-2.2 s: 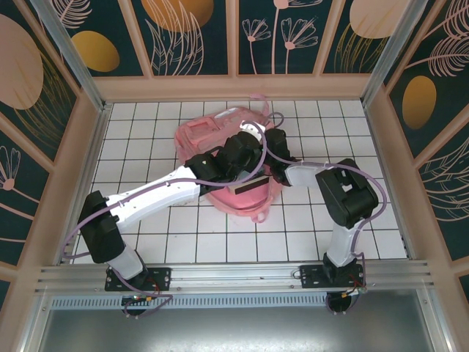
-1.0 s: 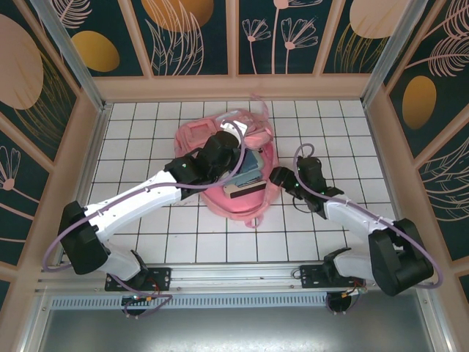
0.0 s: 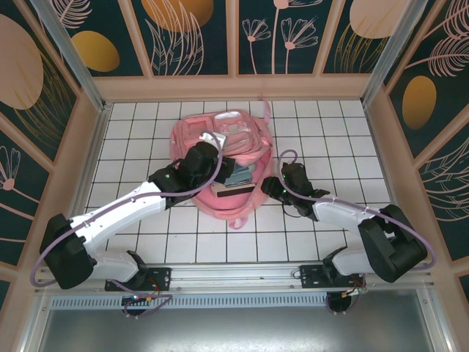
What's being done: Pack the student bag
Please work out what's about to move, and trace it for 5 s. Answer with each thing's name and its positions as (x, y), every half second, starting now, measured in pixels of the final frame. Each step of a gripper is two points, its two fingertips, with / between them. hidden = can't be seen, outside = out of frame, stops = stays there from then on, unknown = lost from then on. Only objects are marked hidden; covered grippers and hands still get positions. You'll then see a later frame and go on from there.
pink backpack: (223, 163) (223, 162) (223, 161) (223, 161) (224, 161) (226, 159) (226, 159) (226, 159) (226, 157) (226, 155) (239, 150)
robot's left gripper: (216, 154)/(230, 159) (175, 155)/(188, 153) (157, 179)/(164, 174) (167, 181)/(174, 178) (172, 177)/(179, 173) (181, 170)/(182, 170) (178, 168)/(178, 168) (174, 177)/(174, 176) (170, 176)/(174, 174) (171, 176)/(176, 173) (181, 179)/(187, 177)
robot's right gripper: (264, 184)/(272, 188) (269, 175)/(280, 180) (235, 171)/(248, 171) (231, 177)/(245, 175) (231, 177)/(245, 175) (230, 179)/(243, 178) (229, 180)/(242, 178) (216, 176)/(230, 174) (205, 203)/(223, 197) (215, 207)/(229, 200) (256, 192)/(266, 190)

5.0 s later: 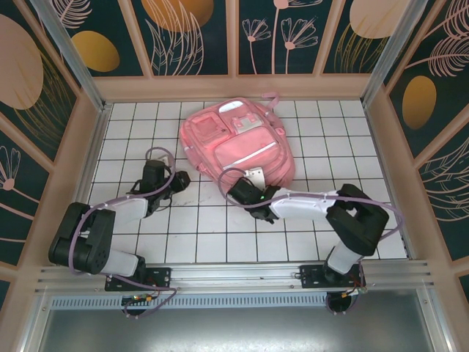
robot's left gripper: (181, 179)/(187, 177) (193, 181)/(200, 181) (198, 174)/(204, 174) (199, 173)/(200, 173) (206, 180)/(206, 180) (228, 195)/(228, 195) (246, 202)/(246, 202) (237, 195)/(248, 198) (216, 178)/(227, 179) (210, 179)/(221, 179) (212, 182)/(223, 182)
robot's right gripper: (256, 192)/(266, 190) (256, 190)/(267, 188) (255, 190)/(266, 188) (254, 190)/(265, 188) (253, 190)/(264, 188) (253, 190)/(264, 188) (254, 191)/(266, 189) (261, 190)/(275, 190) (246, 211)/(258, 210) (240, 203)/(251, 203) (244, 200)/(244, 200)

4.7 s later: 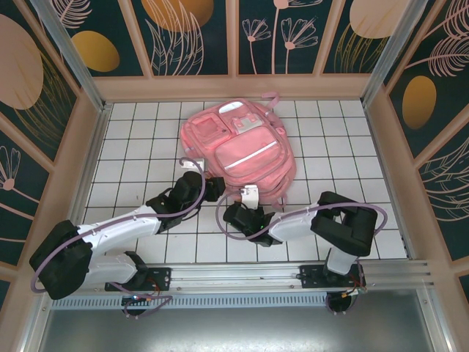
pink backpack: (240, 150) (240, 150) (240, 150) (237, 152) (229, 154) stops
robot's left gripper: (211, 179)/(222, 179) (217, 188)/(229, 186) (229, 194)/(241, 189) (228, 188)/(228, 187) (197, 186)/(197, 186) (198, 188)/(199, 187) (197, 187)/(198, 187) (201, 183)/(202, 183) stops
robot's right gripper: (241, 201)/(247, 200) (247, 201)/(247, 201) (249, 202)/(249, 201) (251, 200)/(251, 200) (265, 200)/(266, 200) (242, 202)/(248, 201) (221, 202)/(227, 201) (223, 204)/(231, 203) (218, 198)/(226, 198) (216, 196)/(225, 195) (210, 195)/(217, 195)

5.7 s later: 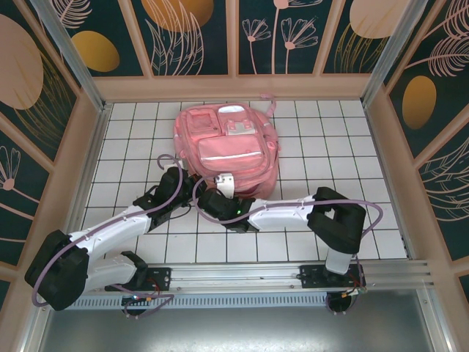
pink backpack: (227, 155) (227, 155) (226, 156) (224, 157) (221, 158) (221, 158) (221, 158) (217, 157) (212, 157) stops
robot's left gripper: (204, 181)/(204, 181) (203, 181)/(203, 181) (200, 183)/(200, 183) (190, 183)/(190, 183) (182, 182)/(188, 178) (213, 205)/(221, 199) (221, 198)/(224, 194) (209, 193)/(209, 193) (189, 192)/(189, 192) (174, 189)/(181, 184) (198, 191)/(206, 185)
robot's right gripper: (215, 195)/(222, 194) (221, 194)/(222, 194) (227, 196)/(228, 196) (240, 198)/(240, 198) (240, 199)/(240, 199) (238, 199)/(238, 199) (239, 201)/(239, 201) (235, 196)/(235, 196) (252, 188)/(252, 188) (252, 184)/(252, 184) (252, 184)/(252, 184)

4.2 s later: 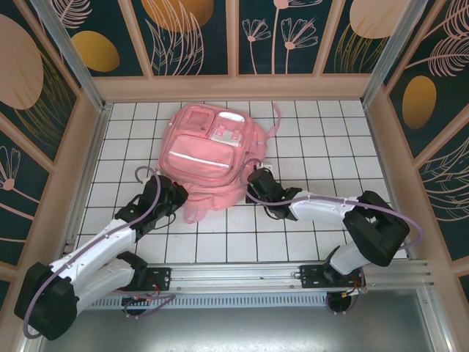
pink backpack: (210, 157) (210, 156) (210, 156) (210, 156) (209, 156) (208, 157) (206, 157) (205, 158) (205, 158) (212, 156) (225, 158)
robot's left gripper: (183, 191)/(184, 191) (179, 188)/(187, 180) (207, 195)/(215, 188) (219, 196)/(225, 187) (219, 194)/(227, 183) (218, 197)/(226, 186) (219, 190)/(219, 189) (204, 190)/(204, 189) (202, 190)/(203, 189) (226, 184)/(226, 184) (247, 186)/(252, 181)
robot's right gripper: (254, 186)/(254, 186) (252, 184)/(253, 184) (252, 184)/(252, 184) (251, 185)/(252, 185) (251, 185)/(251, 185) (251, 185)/(251, 185) (250, 185)/(250, 185) (252, 182)/(253, 182) (254, 179)/(254, 179) (265, 167)/(266, 167) (277, 162)/(282, 163)

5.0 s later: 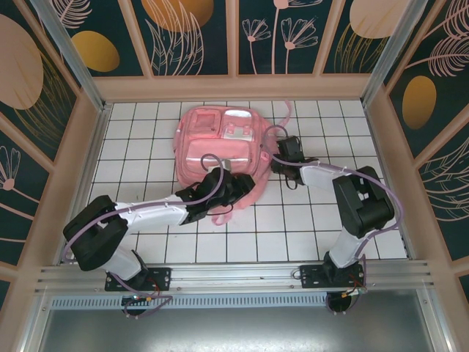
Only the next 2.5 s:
robot's left gripper: (246, 186)/(253, 181) (215, 172)/(237, 162) (143, 153)/(169, 143) (113, 171)/(137, 159) (117, 167)/(143, 158) (121, 165)/(148, 158)
robot's right gripper: (277, 162)/(283, 163) (284, 157)/(305, 162) (291, 149)/(317, 153) (320, 158)/(345, 166) (322, 160)/(347, 166) (320, 156)/(344, 161)

